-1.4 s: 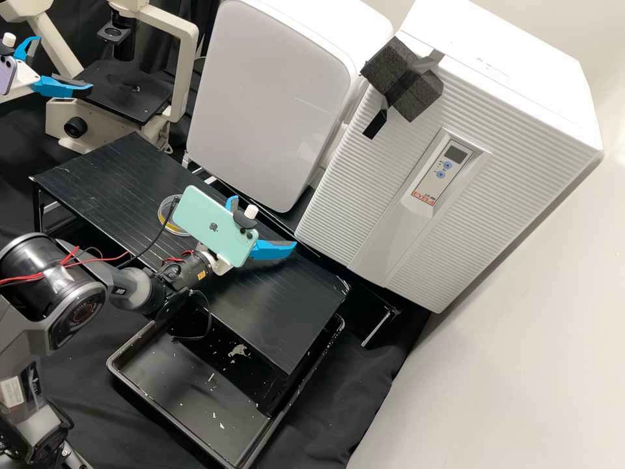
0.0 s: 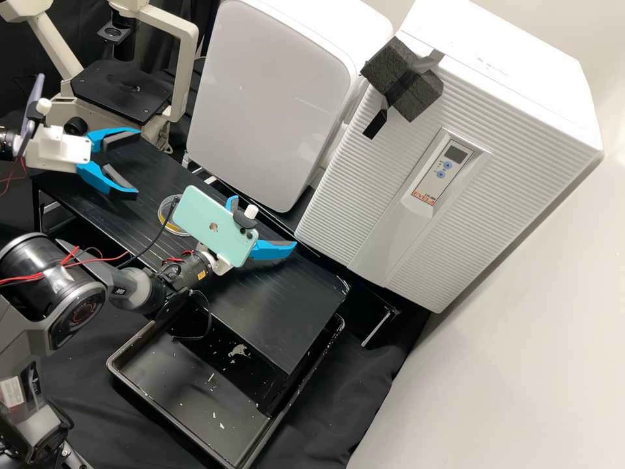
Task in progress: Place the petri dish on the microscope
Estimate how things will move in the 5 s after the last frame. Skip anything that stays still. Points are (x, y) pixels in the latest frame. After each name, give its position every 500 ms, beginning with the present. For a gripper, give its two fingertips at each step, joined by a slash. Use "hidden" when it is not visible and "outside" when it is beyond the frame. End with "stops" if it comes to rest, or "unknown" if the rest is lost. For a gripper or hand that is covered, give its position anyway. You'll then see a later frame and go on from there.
clear petri dish: (180, 215) (180, 215) (180, 215) (180, 215) (180, 215) (180, 214) (180, 213) (181, 211) (162, 176) (134, 122) (116, 88)
left gripper: (141, 132)/(138, 192) (155, 150)/(147, 210) (169, 169)/(157, 228) (183, 188)/(166, 245) (187, 188)/(171, 245) (189, 188)/(176, 241) (190, 189)/(180, 234) (190, 189)/(182, 228) (165, 153)/(164, 191) (129, 100)/(141, 133) (106, 69)/(129, 98)

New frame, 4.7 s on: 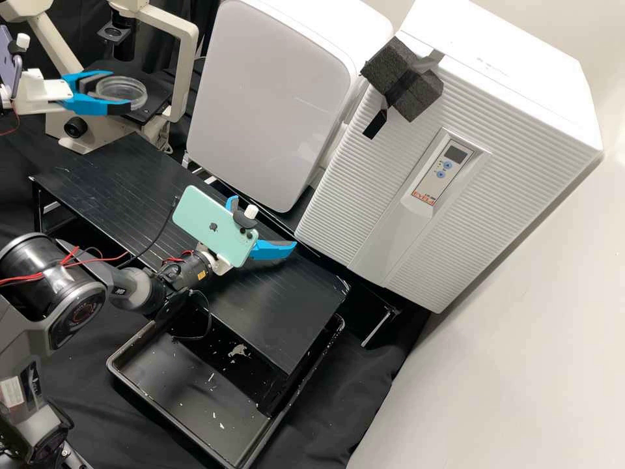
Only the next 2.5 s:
clear petri dish: (121, 93) (113, 85) (120, 80) stops
left gripper: (112, 72)/(131, 104) (102, 66)/(128, 95) (108, 63)/(137, 90) (109, 61)/(139, 88) (106, 60)/(140, 93) (63, 57)/(110, 97)

